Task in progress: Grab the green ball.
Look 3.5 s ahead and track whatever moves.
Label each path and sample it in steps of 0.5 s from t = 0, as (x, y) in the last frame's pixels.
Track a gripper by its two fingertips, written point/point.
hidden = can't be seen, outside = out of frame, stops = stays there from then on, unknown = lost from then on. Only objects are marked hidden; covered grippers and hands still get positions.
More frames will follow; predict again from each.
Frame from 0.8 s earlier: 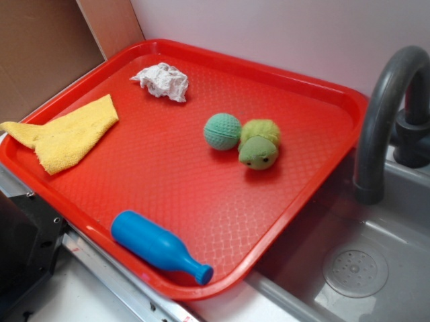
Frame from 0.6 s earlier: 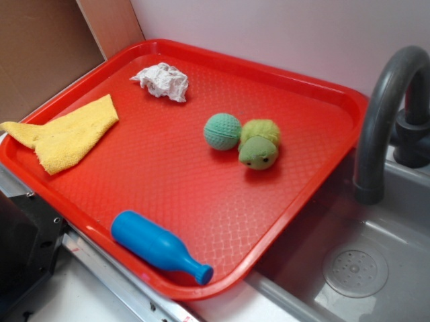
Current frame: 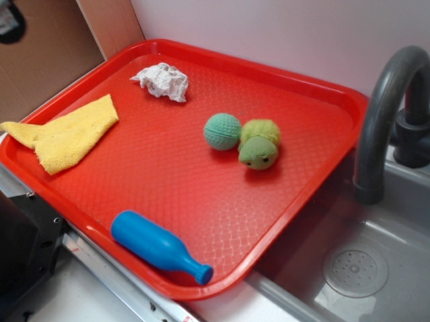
green dimpled ball: (222, 131) (222, 131) (222, 131) (222, 131) (224, 134) (226, 138) (159, 96) (74, 43)
robot's right gripper: (6, 20)/(24, 39) (104, 23)/(110, 52) (183, 62)/(181, 95) (219, 104)/(213, 139) (227, 134)/(220, 169) (237, 148)/(229, 176) (209, 131)/(208, 150) (99, 49)/(113, 60)

